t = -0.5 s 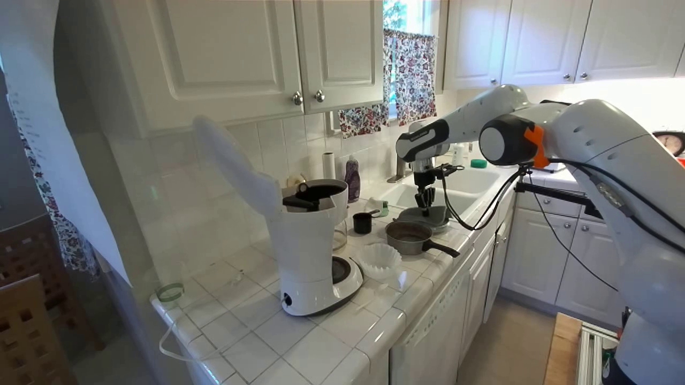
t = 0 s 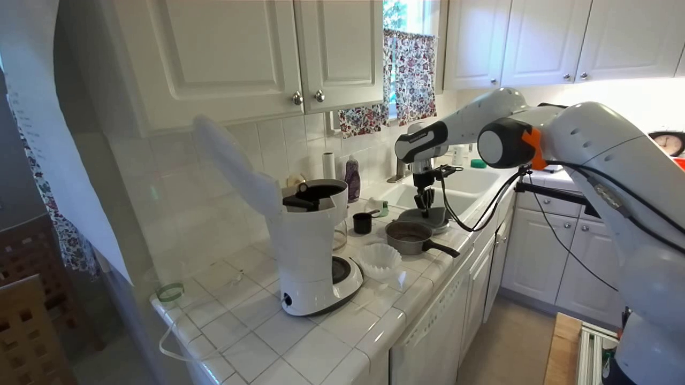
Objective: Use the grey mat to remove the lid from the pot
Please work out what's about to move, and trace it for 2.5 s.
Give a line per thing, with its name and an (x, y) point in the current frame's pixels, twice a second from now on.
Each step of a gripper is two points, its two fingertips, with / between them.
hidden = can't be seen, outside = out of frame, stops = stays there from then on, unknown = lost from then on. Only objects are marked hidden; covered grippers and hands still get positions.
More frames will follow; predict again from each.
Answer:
gripper: (430, 215)/(427, 217) (429, 217)/(426, 219) (428, 217)/(425, 220) (429, 212)/(422, 218) (426, 204)/(417, 211) (417, 193)/(408, 200)

